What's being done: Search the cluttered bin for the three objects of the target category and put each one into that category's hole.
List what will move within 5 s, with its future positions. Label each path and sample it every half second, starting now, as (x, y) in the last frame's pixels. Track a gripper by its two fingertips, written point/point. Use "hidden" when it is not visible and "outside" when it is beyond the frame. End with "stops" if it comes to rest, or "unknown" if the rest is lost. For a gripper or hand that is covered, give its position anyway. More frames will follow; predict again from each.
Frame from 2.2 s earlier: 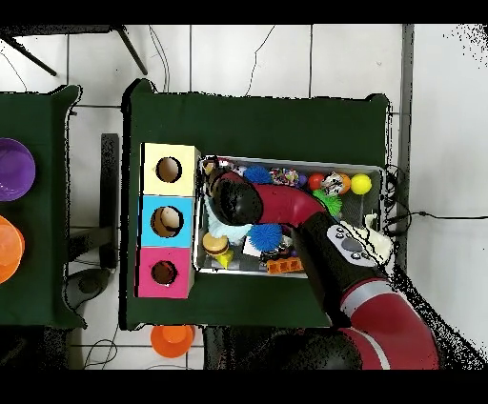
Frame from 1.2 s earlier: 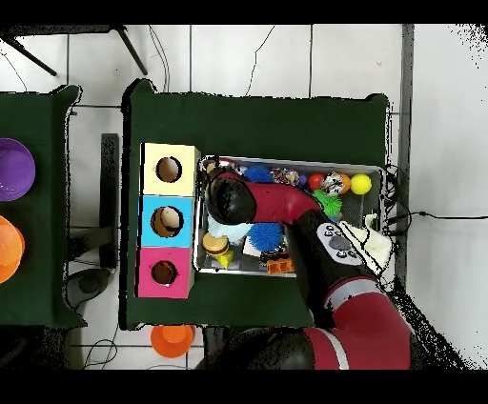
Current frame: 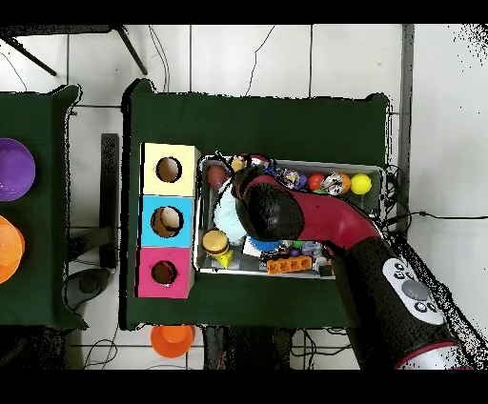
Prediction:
orange toy animal: (238, 165) (222, 189) (205, 207) (196, 209) (206, 208) (218, 215) (223, 213) (217, 207) (216, 189) stops
light blue cloth: (235, 210) (236, 214) (239, 215) (230, 215) (230, 214) (228, 212) (227, 211) (225, 211) stops
gripper: (242, 163)/(242, 163) (227, 188)/(227, 188) (208, 206)/(208, 206) (197, 206)/(197, 206) (212, 205)/(212, 205) (221, 213)/(221, 213) (229, 210)/(229, 210) (220, 212)/(221, 210) (216, 221)/(217, 204) (223, 219)/(224, 202) (232, 197)/(236, 181)

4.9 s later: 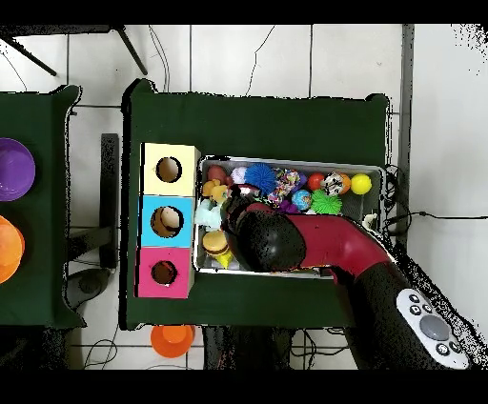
gripper: (229, 207)/(231, 190) (234, 181)/(239, 165) (219, 171)/(223, 155) (217, 166)/(222, 150) (224, 164)/(228, 148) (221, 170)/(225, 155) (225, 174)/(229, 159) (229, 179)/(233, 165) (230, 183)/(234, 169) (229, 188)/(233, 174) (228, 195)/(232, 182)

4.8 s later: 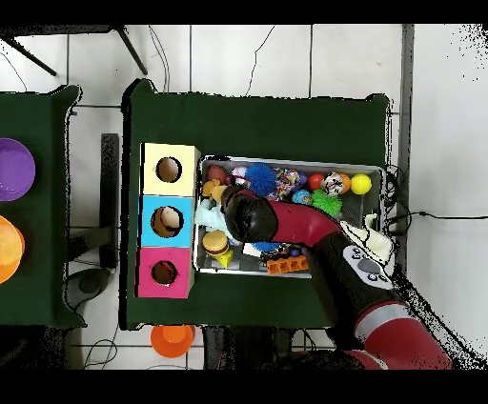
orange toy animal: (215, 191) (215, 192) (214, 193) (214, 191) (214, 190) (213, 192) hidden (212, 206) (212, 207) (215, 207) (231, 192)
gripper: (229, 193)/(233, 180) (226, 199)/(230, 185) (225, 199)/(229, 185) (224, 191)/(229, 177) (222, 188)/(227, 175) (210, 191)/(214, 177) (204, 196)/(207, 182) (206, 207)/(209, 192) (209, 207)/(209, 207) (215, 205)/(215, 205) (232, 193)/(232, 193)

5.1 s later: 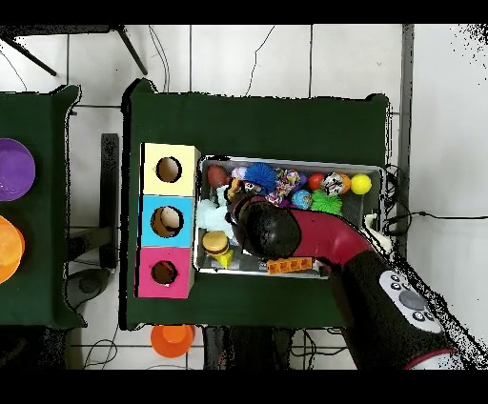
orange toy animal: (235, 188) (220, 220) (204, 252) hidden hidden hidden hidden hidden hidden hidden hidden
gripper: (235, 194)/(235, 194) (220, 225)/(220, 225) (204, 248)/(204, 248) (176, 246)/(176, 246) (168, 257)/(168, 257) (174, 261)/(174, 261) (173, 260)/(173, 260) (166, 259)/(166, 259) (161, 262)/(161, 262) (167, 267)/(167, 267) (166, 273)/(166, 273)

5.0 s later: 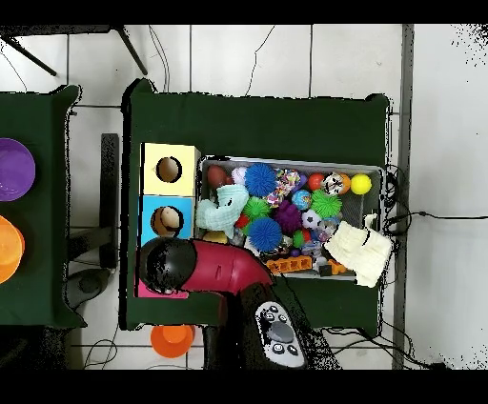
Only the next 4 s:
gripper: (167, 272)/(167, 272) (163, 275)/(163, 275) (162, 278)/(162, 278) (160, 284)/(160, 284) (162, 294)/(163, 293) (162, 301)/(168, 285) (159, 298)/(165, 282) (162, 273)/(169, 258) (165, 266)/(171, 251)

